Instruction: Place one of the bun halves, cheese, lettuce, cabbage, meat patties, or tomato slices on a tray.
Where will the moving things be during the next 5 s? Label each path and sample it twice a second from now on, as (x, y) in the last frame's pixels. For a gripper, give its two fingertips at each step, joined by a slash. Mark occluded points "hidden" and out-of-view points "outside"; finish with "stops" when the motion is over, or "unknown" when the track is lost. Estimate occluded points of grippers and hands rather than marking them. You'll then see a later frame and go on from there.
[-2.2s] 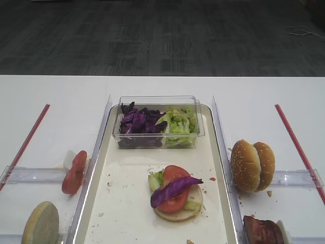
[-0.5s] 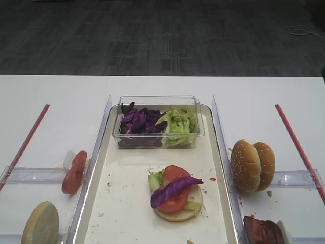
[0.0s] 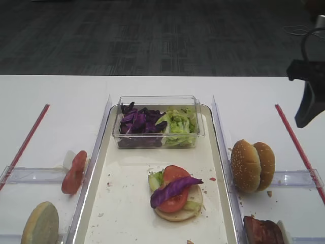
sesame bun top: (245, 166) (245, 166) (245, 166) (246, 167) (246, 167) (246, 167) (245, 167) (244, 168) (241, 157) (232, 144) (216, 141)
sesame bun top: (261, 167) (261, 167) (261, 167) (262, 167) (263, 167) (263, 168) (262, 167) (262, 168) (259, 167) (244, 164) (241, 165)
robot's right gripper: (300, 122)/outside (256, 137)/(282, 142) (239, 145)/(264, 148) (234, 153)/(259, 156) (226, 157)/(249, 160) (230, 163)/(250, 165) (236, 164)/(248, 164) (236, 165)/(247, 166) (230, 153)/(241, 154) (223, 138)/(234, 139) (207, 133)/(217, 135)

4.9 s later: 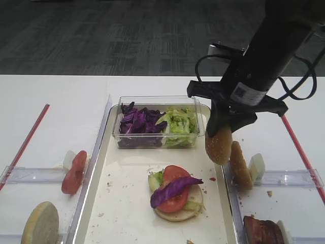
sesame bun top: (219, 140) (199, 142) (180, 143) (173, 163) (178, 175) (175, 174) (172, 173) (173, 175) (175, 177) (176, 177) (177, 179)
robot's right gripper: (210, 134)/(220, 136) (192, 125)/(201, 128) (176, 130)/(183, 134) (166, 147)/(171, 153) (179, 162)/(184, 167) (171, 161)/(176, 166) (170, 163)/(175, 168) (170, 164)/(178, 172) (170, 165)/(183, 175) (173, 171)/(187, 179) (177, 175)/(193, 181)

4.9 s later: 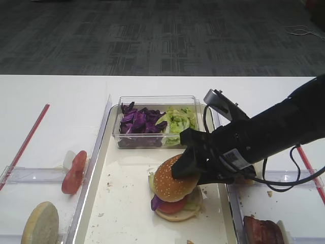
sesame bun top: (177, 178) (180, 180) (181, 179) (180, 179) (182, 184) stops
robot's right gripper: (175, 172)/(190, 179) (178, 178)/(194, 185) (181, 174)/(197, 180) (185, 171)/(202, 176) (191, 178)/(208, 182) (188, 165)/(207, 169) (194, 151)/(213, 154) (208, 117)/(229, 118) (227, 111)/(250, 111) (239, 110)/(263, 107) (254, 106)/(286, 100)

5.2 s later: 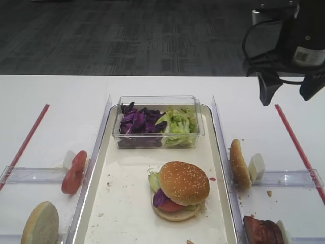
robot's right gripper: (266, 102)/(298, 98) (300, 112)/outside (307, 119)/outside outside outside outside outside outside stops

